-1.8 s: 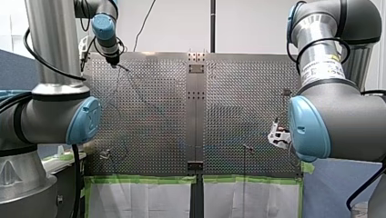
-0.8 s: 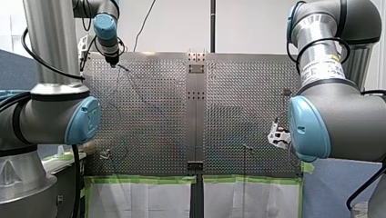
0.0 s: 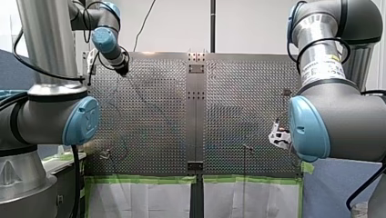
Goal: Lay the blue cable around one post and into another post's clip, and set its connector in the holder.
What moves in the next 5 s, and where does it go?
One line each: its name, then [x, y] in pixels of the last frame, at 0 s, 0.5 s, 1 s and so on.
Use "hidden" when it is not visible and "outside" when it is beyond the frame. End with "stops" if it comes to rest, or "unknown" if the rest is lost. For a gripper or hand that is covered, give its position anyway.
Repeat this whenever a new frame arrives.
robot's left gripper: [125, 71] [136, 88] [145, 109] [155, 109] [164, 118] [183, 119] [204, 117] [216, 129] [222, 141] [218, 150] [201, 162]

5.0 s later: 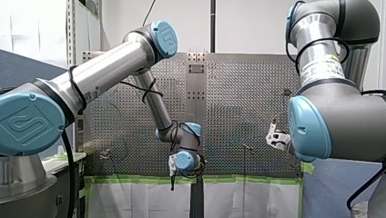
blue cable: [188, 148] [188, 148] [188, 147] [188, 147] [188, 146] [188, 145] [188, 145] [190, 145] [196, 143] [200, 140] [202, 138]
robot's left gripper: [201, 162] [203, 150] [194, 147] [193, 146] [196, 144] [195, 143] [196, 143] [200, 143] [207, 145] [213, 140] [225, 148]
robot's right gripper: [278, 136] [278, 136] [278, 136] [278, 136] [278, 136] [278, 136] [278, 136] [281, 136] [292, 136] [299, 136] [299, 136]

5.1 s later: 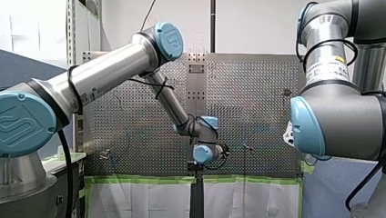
robot's left gripper: [227, 151] [227, 146] [228, 145] [222, 151] [222, 153] [219, 157] [219, 155] [219, 154] stops
robot's right gripper: [299, 136] [302, 141] [303, 142] [308, 145] [306, 150] stops

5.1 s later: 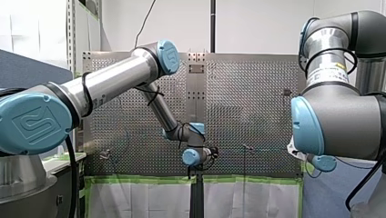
blue cable: [200, 143] [200, 145] [200, 143] [200, 142] [201, 141] [201, 140] [201, 140] [202, 136] stops
robot's left gripper: [217, 153] [218, 158] [218, 155] [218, 152] [218, 151] [222, 153] [227, 153] [233, 142] [234, 139] [227, 146] [228, 142]
robot's right gripper: [304, 149] [303, 149] [303, 149] [303, 149] [303, 154] [302, 154] [301, 153] [300, 153] [298, 154] stops

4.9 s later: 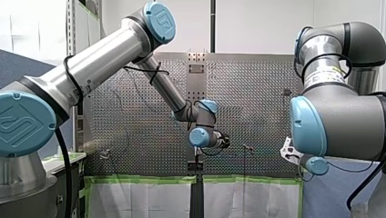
blue cable: [200, 135] [199, 139] [199, 139] [199, 139] [198, 140] [197, 142] [196, 144] [193, 146] [190, 148] stops
robot's left gripper: [228, 142] [225, 150] [224, 150] [224, 150] [224, 150] [224, 150] [222, 151] [213, 138] [202, 126] [191, 115] [184, 105]

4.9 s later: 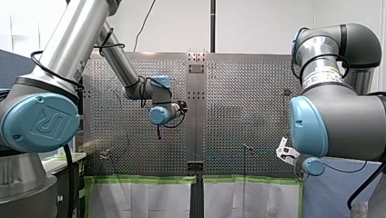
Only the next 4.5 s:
blue cable: [189, 149] [189, 149] [189, 149] [189, 149] [192, 148] [196, 143] [201, 134] [205, 129] stops
robot's left gripper: [185, 107] [177, 105] [173, 117] [168, 125] [161, 135] [159, 133] stops
robot's right gripper: [290, 154] [289, 154] [289, 153] [290, 150] [286, 139] [284, 127] [284, 113] [286, 96] [291, 83] [295, 80]

